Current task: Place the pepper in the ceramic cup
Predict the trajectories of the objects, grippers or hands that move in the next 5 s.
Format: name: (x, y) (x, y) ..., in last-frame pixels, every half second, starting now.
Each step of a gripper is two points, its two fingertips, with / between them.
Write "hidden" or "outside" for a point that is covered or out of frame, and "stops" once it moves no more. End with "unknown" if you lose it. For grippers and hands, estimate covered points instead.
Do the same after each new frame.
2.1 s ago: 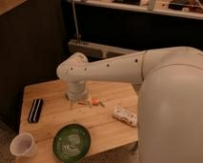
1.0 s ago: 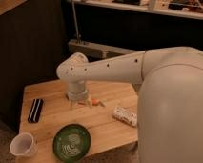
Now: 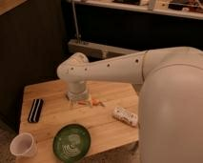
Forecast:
robot's right gripper: (71, 107)/(91, 104) (74, 100)/(92, 92) (77, 96)/(91, 82) (79, 90)/(91, 77) (82, 87)/(89, 73) (82, 98)/(88, 85) (82, 107)/(88, 94) (81, 106)/(88, 93) (80, 105)/(87, 93) (84, 104)/(92, 92) (87, 102)/(91, 96)

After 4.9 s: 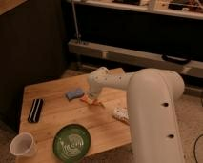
orange toy pepper: (91, 101) (90, 102) (81, 92) (56, 102) (32, 112) (12, 121) (11, 125) (10, 126) (10, 128) (6, 132) (6, 134)
robot's right gripper: (87, 102)/(91, 96) (86, 102)/(90, 96) (77, 93)/(81, 87) (53, 96)/(57, 89) (29, 108)/(32, 100) (6, 130)/(8, 119) (5, 131)/(7, 120) (6, 129)/(8, 121) (7, 127)/(8, 124) outside outside

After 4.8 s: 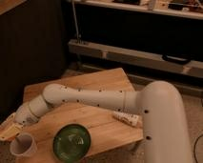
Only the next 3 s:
orange toy pepper: (4, 134) (10, 136) (10, 135) (11, 133) (11, 134) (14, 138) (22, 147)
robot's right gripper: outside (5, 136)/(6, 133) (5, 135)/(5, 133) (7, 132)/(7, 129) (5, 140)/(8, 125) (5, 147)/(8, 120) (7, 147)/(10, 120)

